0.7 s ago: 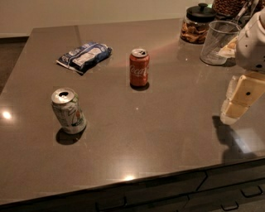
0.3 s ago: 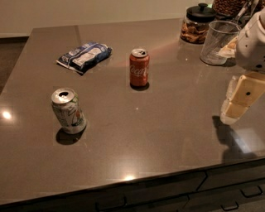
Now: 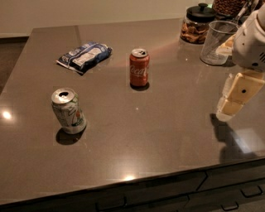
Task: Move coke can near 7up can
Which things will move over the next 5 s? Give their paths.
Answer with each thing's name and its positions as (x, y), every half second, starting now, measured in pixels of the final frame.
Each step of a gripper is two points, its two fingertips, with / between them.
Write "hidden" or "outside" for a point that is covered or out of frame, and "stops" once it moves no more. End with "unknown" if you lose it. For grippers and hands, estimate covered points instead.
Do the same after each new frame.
red coke can: (139, 68) (139, 68) (139, 68) (139, 68) (139, 68) (139, 68) (138, 69) (137, 70) (136, 71) (128, 77) (114, 83)
robot gripper: (221, 118)/(216, 52) (195, 106)/(198, 47) (173, 95)/(184, 45) (152, 85)/(171, 43) (137, 76)/(160, 40) (128, 75)/(151, 41) (125, 73)/(144, 45) (124, 71)/(138, 50) (124, 70)/(132, 55) (117, 78)/(124, 59) (103, 85)/(111, 63)

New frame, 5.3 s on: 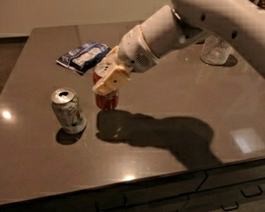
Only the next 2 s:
red coke can: (106, 87) (99, 96) (96, 103) stops
robot gripper: (94, 90)/(101, 67) (87, 100)/(94, 75) (84, 108)/(90, 82) (85, 113)/(88, 79) (85, 118)/(85, 77)

